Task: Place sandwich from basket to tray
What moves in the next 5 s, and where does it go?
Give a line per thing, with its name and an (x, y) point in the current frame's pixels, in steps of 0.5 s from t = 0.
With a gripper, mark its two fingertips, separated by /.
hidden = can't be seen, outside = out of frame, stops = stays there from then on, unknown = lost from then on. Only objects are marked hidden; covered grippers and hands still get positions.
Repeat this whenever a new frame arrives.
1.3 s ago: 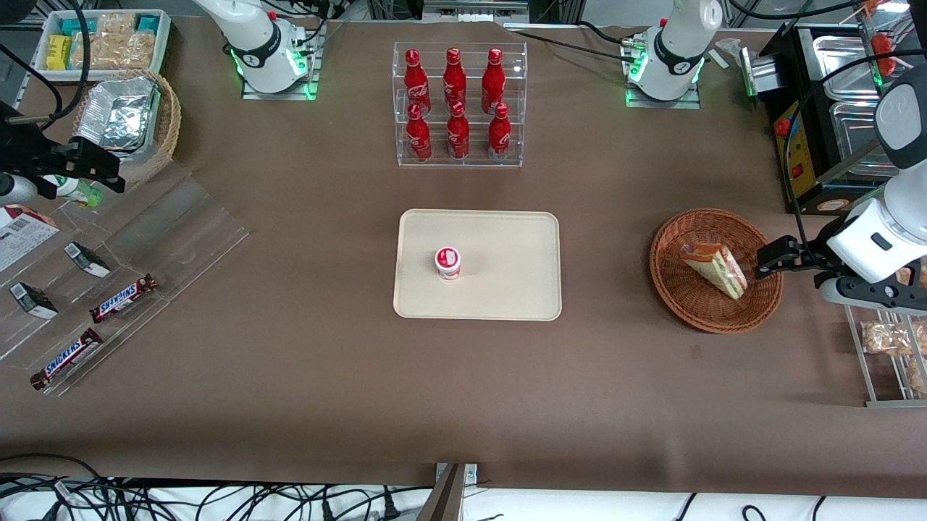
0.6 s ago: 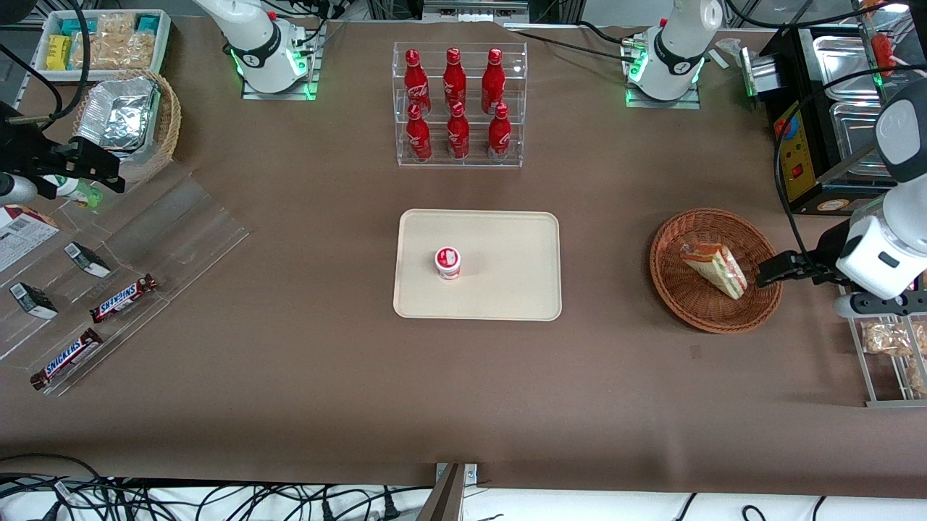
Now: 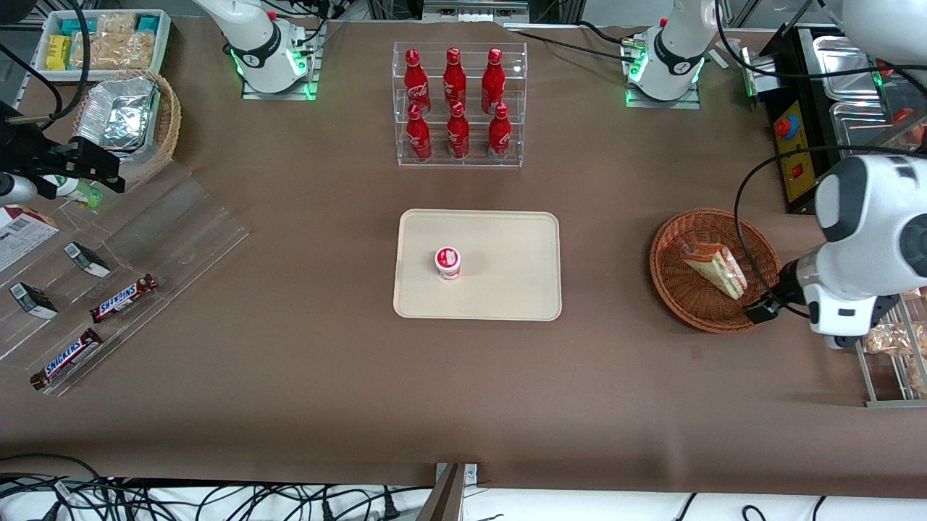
wrapped triangular sandwich: (716, 269) (716, 269) (716, 269) (716, 269) (716, 269) (716, 269) (716, 269) (716, 269) (714, 273) (703, 276) (635, 272)
gripper: (748, 310)/(781, 279) (723, 306)/(751, 276) (713, 291)/(738, 261) (711, 283)/(736, 252) (708, 273)/(733, 243) (711, 276)/(731, 243) (709, 278)/(726, 248) (713, 270)/(720, 257) (711, 264)/(720, 253) (699, 268)/(713, 258) (623, 254)/(640, 248)

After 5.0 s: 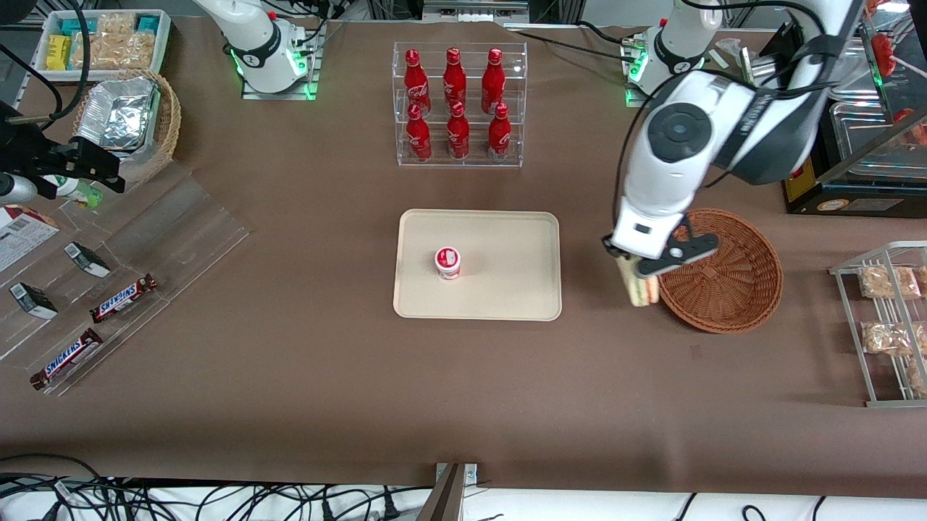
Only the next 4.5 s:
wrapped triangular sandwich: (637, 272) (551, 261) (527, 263) (518, 264) stops
gripper: (626, 255)/(643, 248) (541, 241)/(557, 239) (514, 242)/(529, 241) (512, 253)/(527, 251) (507, 254)/(531, 252) (506, 262)/(547, 256) (528, 281)/(575, 267) (615, 298)/(666, 286) (670, 306)/(723, 298) (709, 308)/(762, 307)

